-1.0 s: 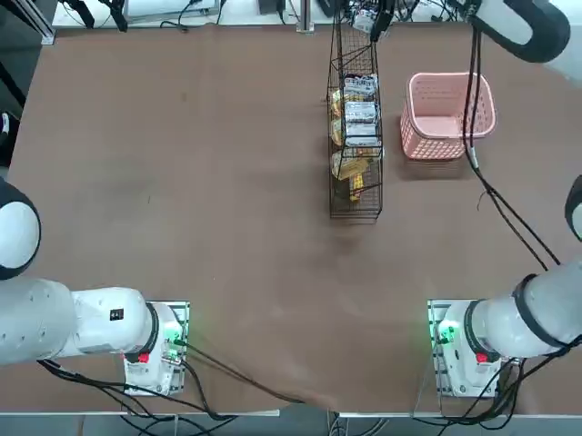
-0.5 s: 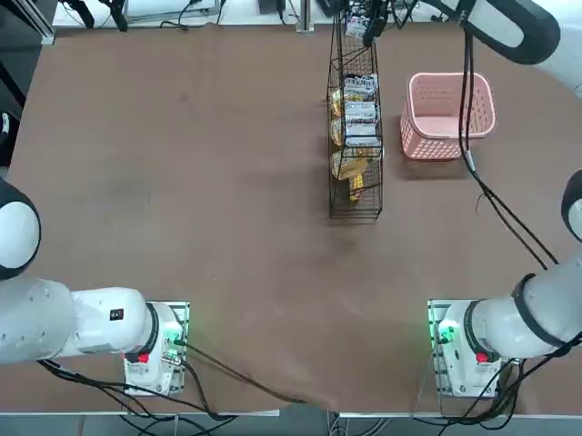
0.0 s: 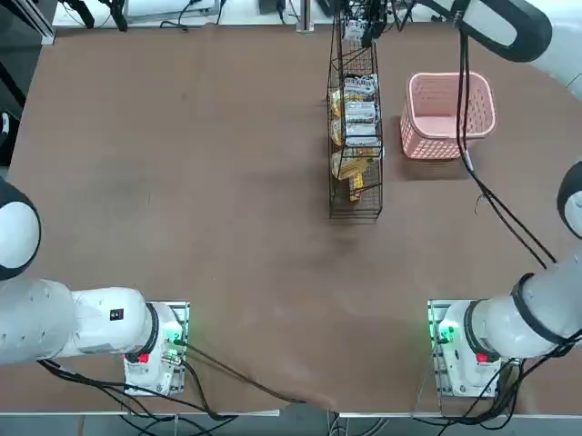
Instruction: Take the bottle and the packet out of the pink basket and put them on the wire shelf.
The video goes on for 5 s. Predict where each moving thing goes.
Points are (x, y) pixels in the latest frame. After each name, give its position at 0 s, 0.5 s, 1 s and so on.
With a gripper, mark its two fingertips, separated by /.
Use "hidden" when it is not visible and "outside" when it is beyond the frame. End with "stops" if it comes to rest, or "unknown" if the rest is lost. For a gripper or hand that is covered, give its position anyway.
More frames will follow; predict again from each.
small white bottle: (357, 30) (357, 32) (357, 30) (356, 31) (355, 33) (354, 34) (354, 35) (355, 43) stops
right gripper: (346, 25)/(365, 47) (346, 26)/(365, 49) (346, 25)/(365, 47) (345, 25)/(363, 47) (344, 27)/(362, 49) (343, 28)/(361, 51) (343, 29)/(359, 53) (341, 25)/(361, 54) (345, 18)/(366, 47) (367, 7)/(389, 30) outside

